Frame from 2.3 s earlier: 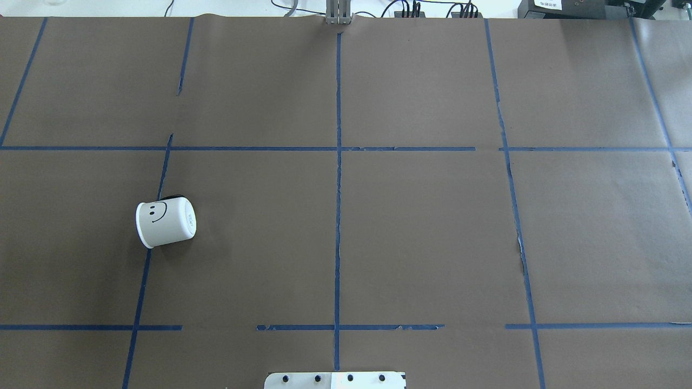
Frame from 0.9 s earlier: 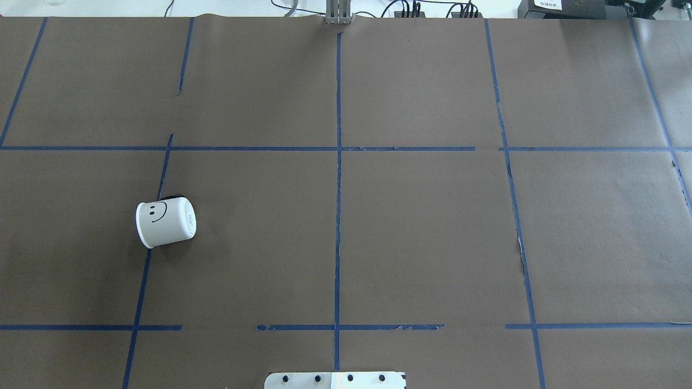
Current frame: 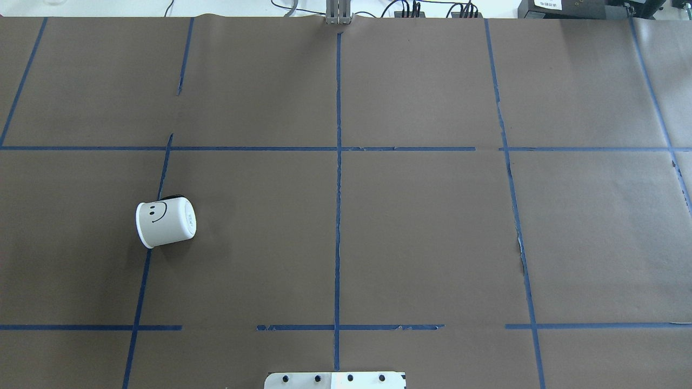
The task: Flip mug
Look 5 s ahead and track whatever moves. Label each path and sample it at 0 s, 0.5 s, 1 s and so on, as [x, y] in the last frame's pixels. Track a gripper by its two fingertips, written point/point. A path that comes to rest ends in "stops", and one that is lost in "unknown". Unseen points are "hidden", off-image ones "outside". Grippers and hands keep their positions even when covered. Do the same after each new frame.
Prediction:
robot's left gripper: outside outside outside [16, 132]/[49, 124] [75, 155]/[101, 144] [105, 178]/[122, 161] [124, 204]/[137, 185] [135, 214]/[148, 195] [147, 220]/[160, 202] [161, 215]/[169, 205] [167, 213]/[172, 206]

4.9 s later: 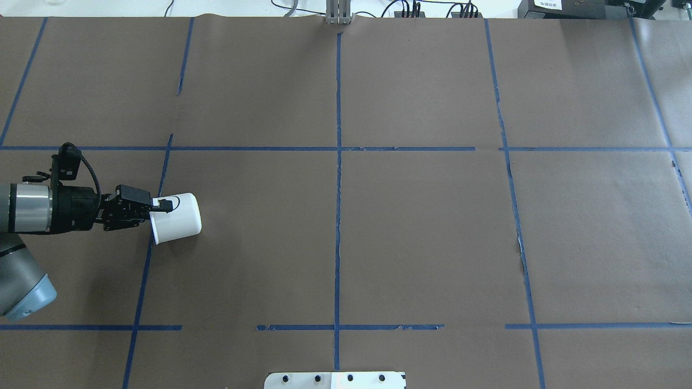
white smiley mug: [175, 218] [181, 215] [188, 214] [224, 209] [265, 199] [307, 186] [337, 179] [349, 176] hidden hidden hidden
robot's left gripper: [165, 213]/[171, 205] [172, 209]/[174, 207] [179, 208]/[180, 207] [211, 203]/[212, 202] [267, 187]/[269, 186] [318, 178]/[320, 177] [356, 174]/[359, 174] [362, 179]/[365, 179] [352, 188]/[355, 189] [348, 194]/[350, 195] [338, 194]/[356, 199]

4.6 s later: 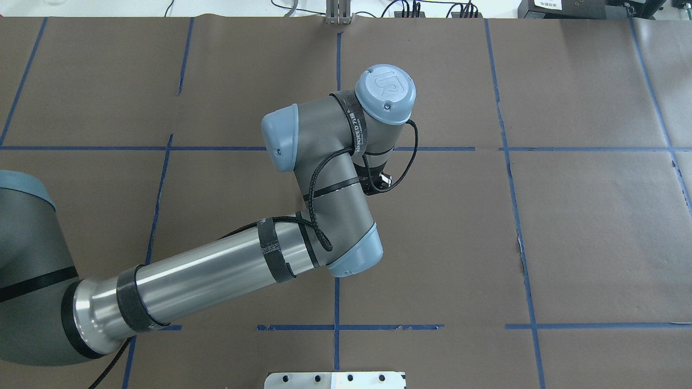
robot's left gripper: [347, 195]/[350, 195] [335, 193]/[359, 199] [313, 172]/[358, 182] [238, 115]/[286, 128] [136, 65]/[180, 82] outside/[29, 70] outside outside outside outside outside

